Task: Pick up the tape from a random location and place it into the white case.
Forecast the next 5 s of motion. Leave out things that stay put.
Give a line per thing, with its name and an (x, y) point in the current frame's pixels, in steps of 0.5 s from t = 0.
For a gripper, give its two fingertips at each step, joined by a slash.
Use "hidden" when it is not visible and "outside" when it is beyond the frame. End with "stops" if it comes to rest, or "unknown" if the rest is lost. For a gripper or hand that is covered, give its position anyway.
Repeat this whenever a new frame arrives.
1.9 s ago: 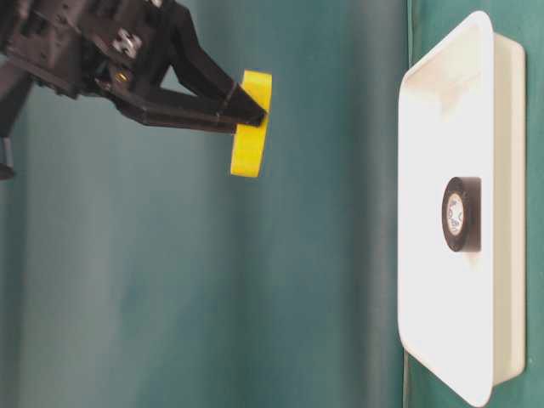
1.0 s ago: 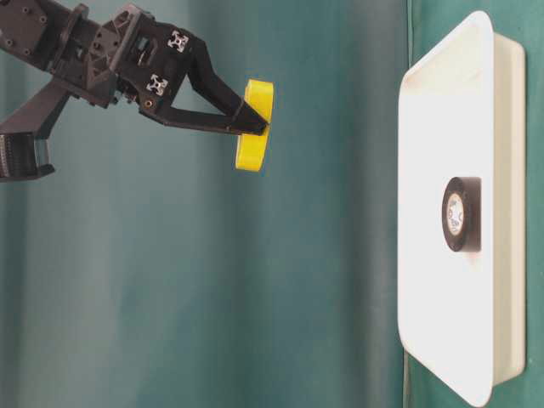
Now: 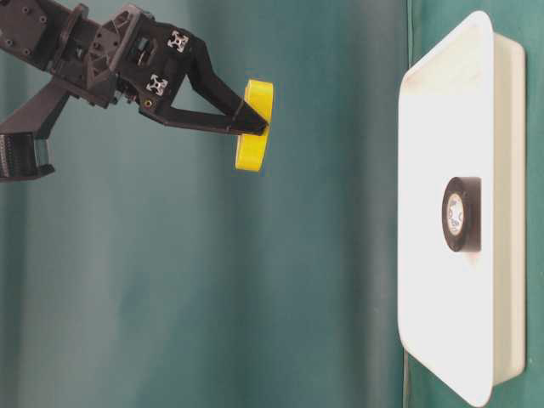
yellow tape roll: (254, 126) (254, 126) (281, 131) (382, 131) (443, 126) (448, 127) (460, 125) (465, 124) stops
right gripper: (266, 128)/(264, 131) (266, 128)/(264, 131) (294, 133)/(290, 135) (402, 134)/(394, 135) (467, 131)/(458, 133) (470, 132)/(459, 134) (476, 132)/(453, 133) (475, 128)/(447, 130) (342, 127)/(328, 128) (324, 131)/(312, 132) (329, 144)/(308, 149)

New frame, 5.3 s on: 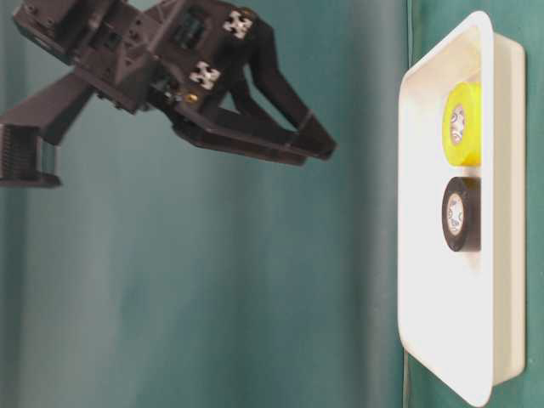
left gripper: outside outside outside outside outside outside outside outside outside (150, 271)/(155, 278) (88, 32)/(122, 59)

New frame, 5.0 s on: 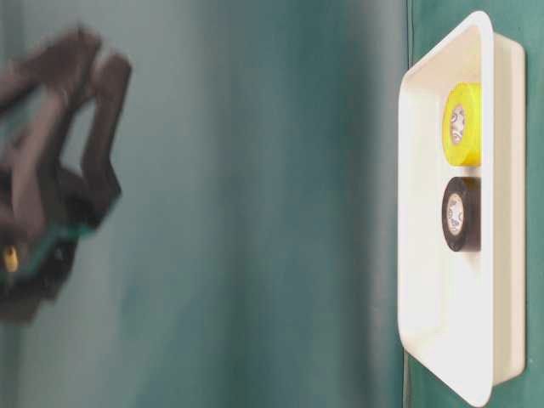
left gripper: (88, 32)/(122, 59) (138, 14)/(172, 26) (199, 0)/(232, 0) (284, 0)/(313, 0) (297, 0)/(326, 0) (298, 0)/(326, 0) (328, 0)/(350, 0) (445, 0)/(442, 0) outside outside outside

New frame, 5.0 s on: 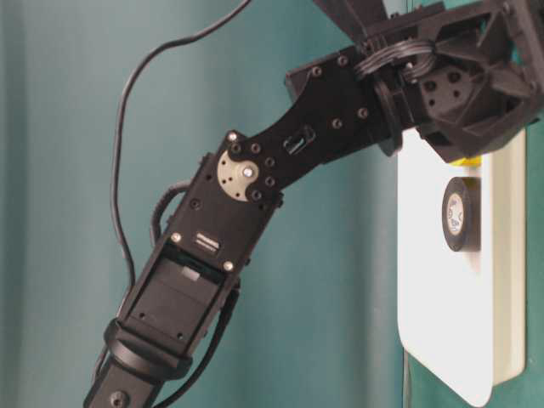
white tape roll: hidden hidden hidden hidden (284, 7) (286, 8) (289, 32) (282, 153) (267, 330) (266, 378) (266, 380)
left gripper: outside outside outside outside (289, 0)/(298, 0) (292, 0)/(300, 0) (297, 26)/(302, 35) (294, 154)/(294, 160) (280, 337)/(278, 330) (277, 386)/(275, 372) (275, 386)/(274, 372)

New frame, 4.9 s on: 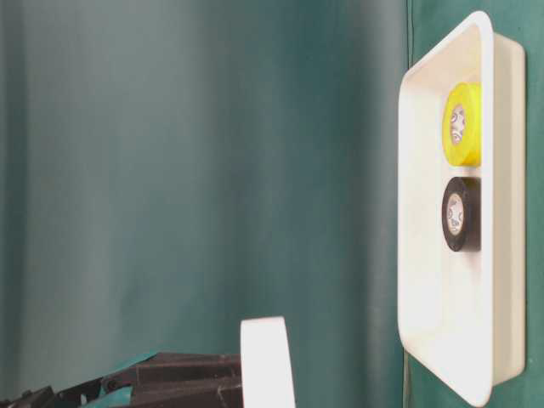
white tape roll: (268, 391) (258, 337) (252, 308) (252, 309) (252, 309) (253, 309) (326, 310) (416, 310) (447, 310) (461, 303) (464, 302)
left gripper: (277, 398)/(275, 381) (269, 340)/(267, 338) (260, 311)/(258, 310) (260, 312)/(258, 310) (260, 312)/(258, 310) (262, 312)/(260, 311) (335, 312)/(331, 311) (427, 311)/(420, 309) (459, 311)/(451, 309) (456, 305)/(445, 308) (386, 303)/(375, 310)

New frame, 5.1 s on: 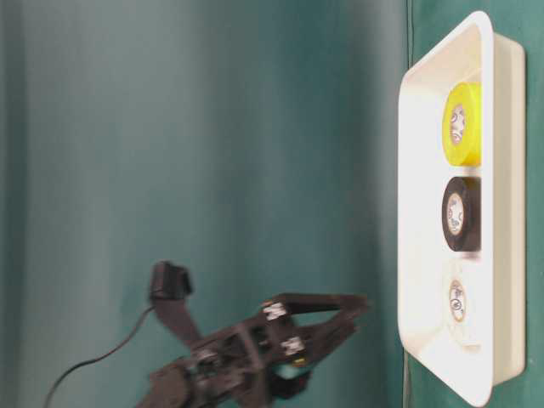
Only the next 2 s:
left gripper: (367, 303)/(357, 311) (351, 307)/(341, 309) (334, 311)/(324, 307) (298, 340)/(288, 328) outside

